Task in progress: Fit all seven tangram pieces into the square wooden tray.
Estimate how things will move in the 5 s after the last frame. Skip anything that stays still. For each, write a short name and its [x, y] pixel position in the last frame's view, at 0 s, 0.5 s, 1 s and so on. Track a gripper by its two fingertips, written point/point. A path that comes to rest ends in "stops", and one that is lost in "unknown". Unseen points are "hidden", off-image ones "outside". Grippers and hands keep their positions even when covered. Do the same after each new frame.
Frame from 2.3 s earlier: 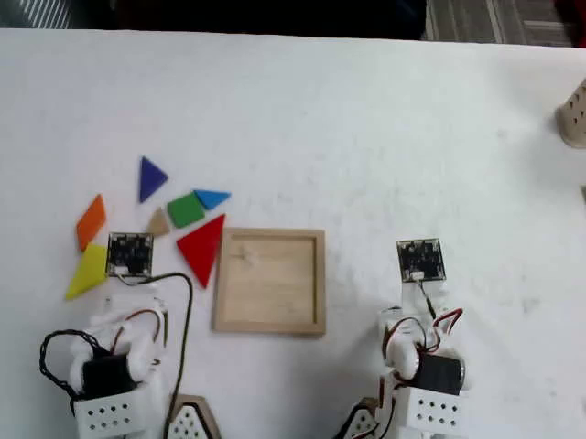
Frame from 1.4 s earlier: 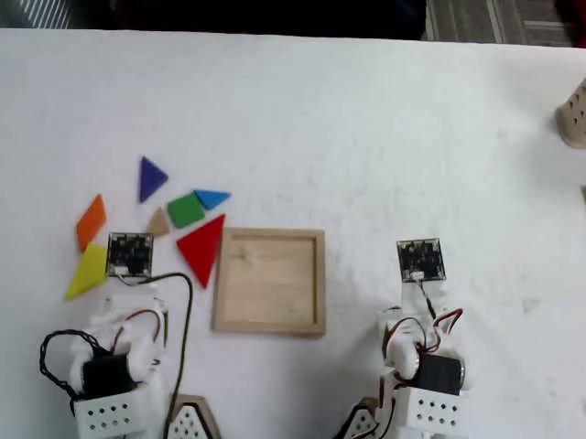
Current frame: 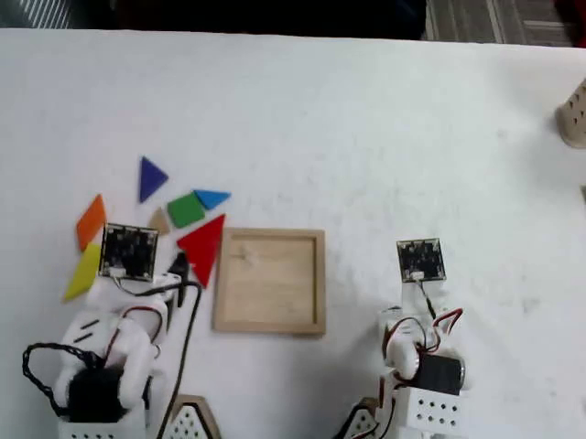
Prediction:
left gripper: [127, 244]/[182, 252] [166, 230]/[217, 255] [172, 229]/[225, 251] [178, 231]/[227, 252] [181, 232]/[224, 253] [183, 233]/[228, 253] [186, 233]/[235, 252] [183, 218]/[229, 238] [186, 230]/[230, 251] [188, 230]/[232, 252] [190, 230]/[234, 254]

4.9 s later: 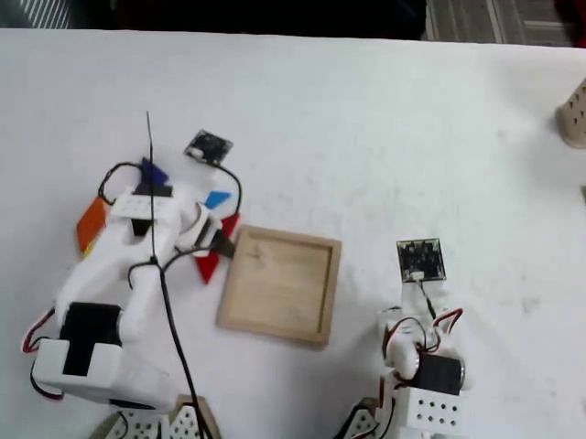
left gripper: [190, 230]/[234, 253] [192, 231]/[231, 259] [197, 231]/[229, 261] [202, 229]/[229, 257] [204, 228]/[228, 255] [205, 228]/[230, 256] [209, 227]/[233, 254] [218, 232]/[244, 253] [217, 250]/[228, 258] [160, 226]/[180, 230] [148, 229]/[204, 243]
right gripper: [420, 269]/[411, 270] [420, 269]/[411, 270] [420, 269]/[411, 270] [420, 269]/[411, 270] [420, 269]/[411, 270] [420, 269]/[411, 270] [420, 269]/[411, 270] [420, 269]/[411, 270] [422, 269]/[412, 270] [426, 264]/[405, 269] [397, 259]/[356, 268]

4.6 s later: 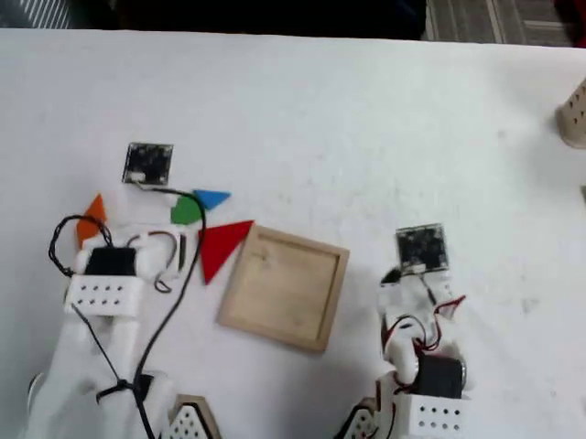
square wooden tray: [284, 288] [284, 288] [286, 287] [288, 287] [304, 284] [329, 280] [350, 276] stops
left gripper: [149, 223]/[174, 229] [147, 230]/[211, 246] [147, 230]/[212, 246] [147, 230]/[212, 246] [152, 232]/[214, 249] [159, 235]/[218, 254] [166, 237]/[221, 258] [179, 231]/[227, 258] [198, 225]/[239, 261] [206, 224]/[249, 261] [206, 226]/[247, 263]
right gripper: [422, 262]/[396, 269] [391, 259]/[346, 268] [375, 259]/[343, 265] [359, 260]/[340, 262] [366, 257]/[353, 258] [389, 254]/[377, 255] [407, 251]/[396, 252] stops

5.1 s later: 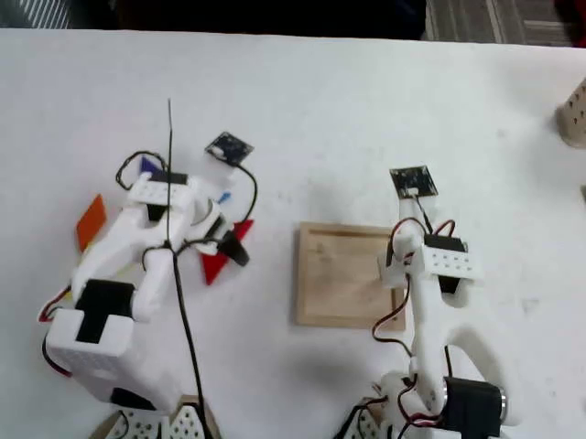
large red triangle: [221, 246] [223, 246] [224, 248] [224, 250] [225, 252] [226, 254] [225, 252] [230, 256] [232, 277] [240, 298] [242, 304]
left gripper: [206, 227]/[246, 263] [211, 226]/[238, 254] [211, 229]/[238, 261] [212, 231]/[239, 269] [213, 234]/[239, 275] [217, 235]/[239, 272] [219, 233]/[235, 264] [223, 233]/[235, 257] [221, 255]/[228, 274] [228, 277]/[233, 292] [227, 277]/[232, 292]

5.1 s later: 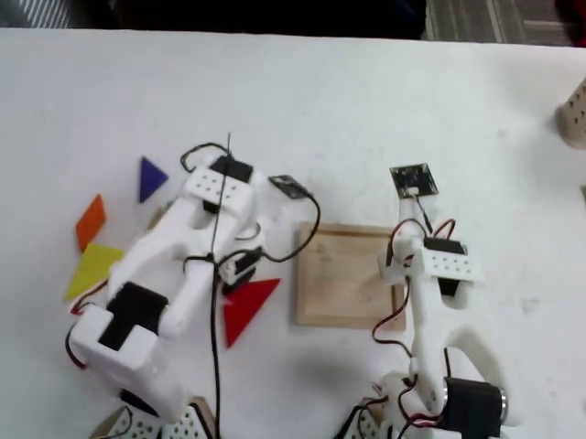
large red triangle: [243, 305] [243, 305] [242, 307] [241, 308] [242, 310] [252, 304] [254, 300] [256, 287] [251, 262] [241, 234] [234, 218]
left gripper: [226, 276]/[232, 291] [240, 275]/[251, 291] [234, 281]/[270, 305] [230, 286]/[286, 316] [233, 289]/[277, 329] [246, 284]/[263, 319] [247, 282]/[263, 316] [247, 280]/[259, 301] [236, 263]/[248, 275] [217, 238]/[234, 247] [204, 220]/[231, 231]

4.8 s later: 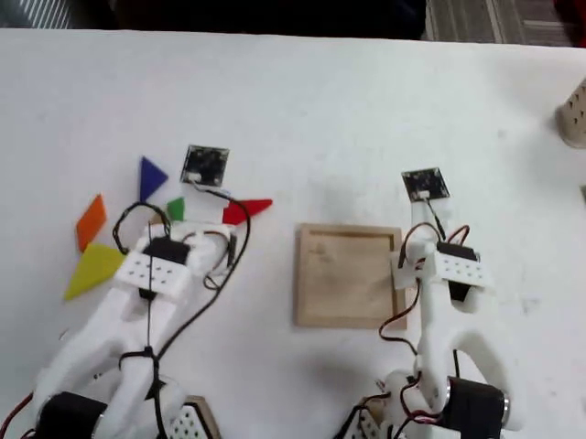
large red triangle: [234, 217] [234, 219] [234, 219] [236, 219] [237, 218] [240, 216] [246, 212] [248, 209] stops
left gripper: [205, 222]/[225, 230] [203, 218]/[240, 233] [210, 213]/[257, 237] [221, 205]/[265, 239] [230, 198]/[263, 241] [236, 196]/[255, 238] [241, 192]/[253, 225] [243, 191]/[254, 220] [245, 190]/[255, 214] [236, 189]/[244, 214] [234, 190]/[240, 217]

